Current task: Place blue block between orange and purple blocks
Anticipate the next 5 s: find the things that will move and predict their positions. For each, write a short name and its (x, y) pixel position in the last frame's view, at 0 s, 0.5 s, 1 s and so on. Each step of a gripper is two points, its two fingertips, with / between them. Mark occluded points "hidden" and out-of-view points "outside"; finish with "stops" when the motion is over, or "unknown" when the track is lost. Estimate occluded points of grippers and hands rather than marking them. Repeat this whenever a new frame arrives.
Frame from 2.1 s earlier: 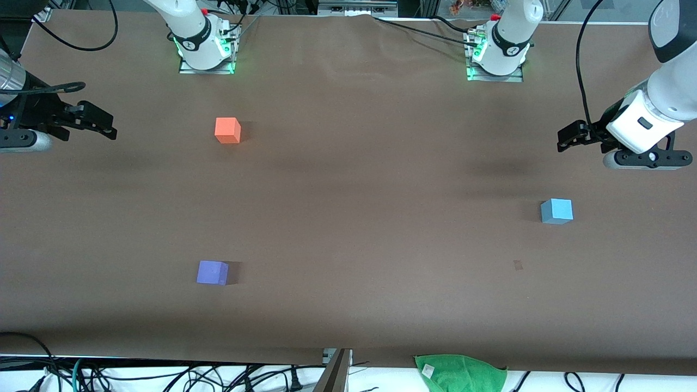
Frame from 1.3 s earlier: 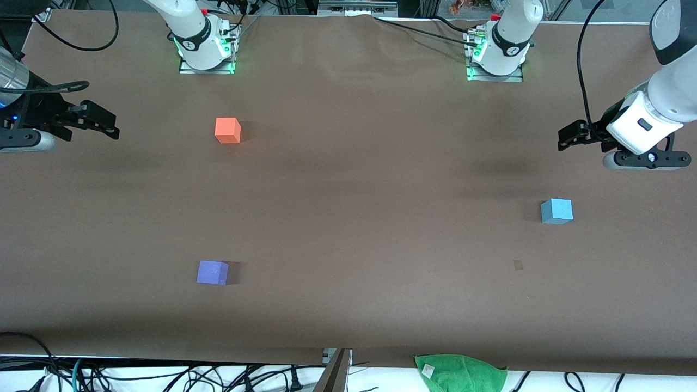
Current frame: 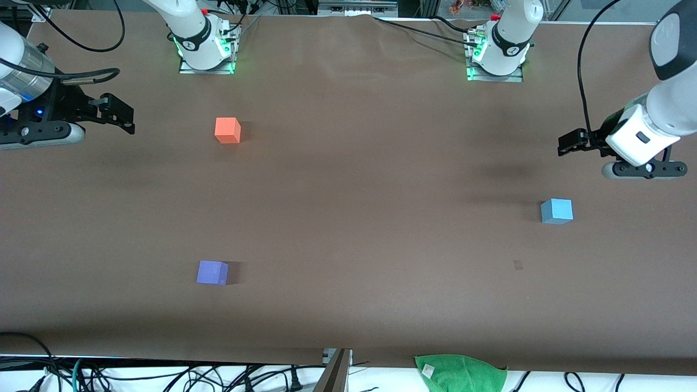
light blue block: (556, 211) (556, 211) (556, 211) (556, 211) (556, 211) (556, 211) (556, 211) (543, 206) hidden hidden hidden
robot's left gripper: (560, 152)/(600, 152) (571, 166)/(610, 165) (581, 190)/(617, 192) (560, 207)/(593, 211) (553, 206)/(583, 210) (542, 213)/(567, 216) (545, 214)/(562, 217) (538, 202)/(558, 208) (443, 191)/(463, 195) (356, 186)/(374, 187) (341, 186)/(359, 187)
robot's right gripper: (86, 134)/(131, 130) (88, 145)/(133, 141) (79, 143)/(124, 140) (79, 142)/(124, 139) (75, 142)/(119, 140) stops

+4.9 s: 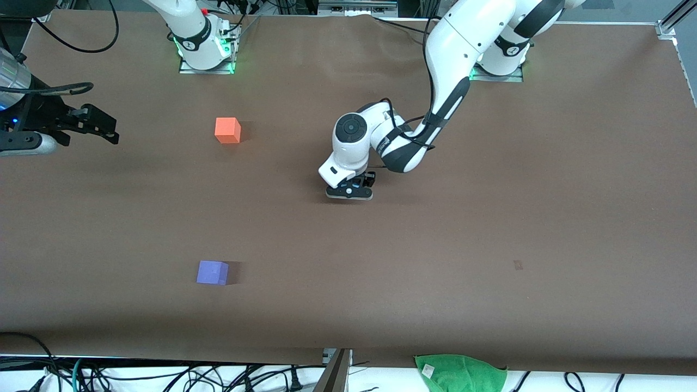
light blue block: hidden hidden (351, 183) (351, 183) (351, 183) (351, 183) (351, 183) (351, 183) (351, 183) hidden (294, 191)
robot's left gripper: (342, 185)/(358, 186) (337, 190)/(365, 190) (359, 171)/(393, 169) (449, 177)/(489, 177) (537, 170)/(580, 175) (582, 143)/(626, 150) (566, 138)/(606, 145) stops
robot's right gripper: (71, 142)/(115, 140) (72, 143)/(116, 141) (84, 150)/(126, 148) (121, 171)/(159, 169) (182, 180)/(217, 179) (282, 180)/(313, 185) (325, 179)/(354, 184) (333, 179)/(362, 183) (336, 180)/(363, 184) (341, 184)/(356, 187) (280, 187)/(298, 189)

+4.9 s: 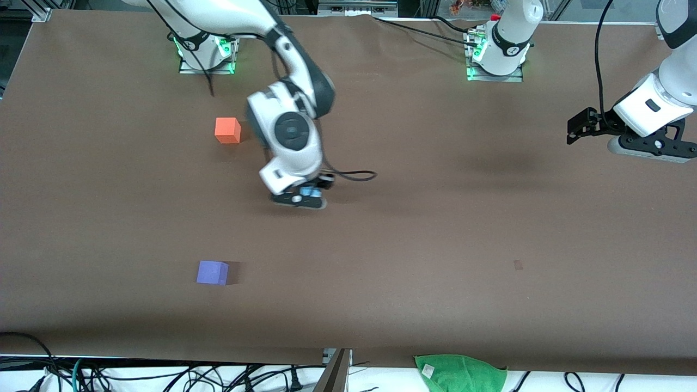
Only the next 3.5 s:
light blue block: (311, 189) (230, 197) (224, 199) stops
robot's right gripper: (300, 186)/(317, 189) (215, 197)/(233, 197) (210, 197)/(226, 197) (212, 200)/(227, 201) (209, 202)/(230, 202) (202, 198)/(231, 197) (162, 180)/(197, 177) (119, 150)/(159, 147)

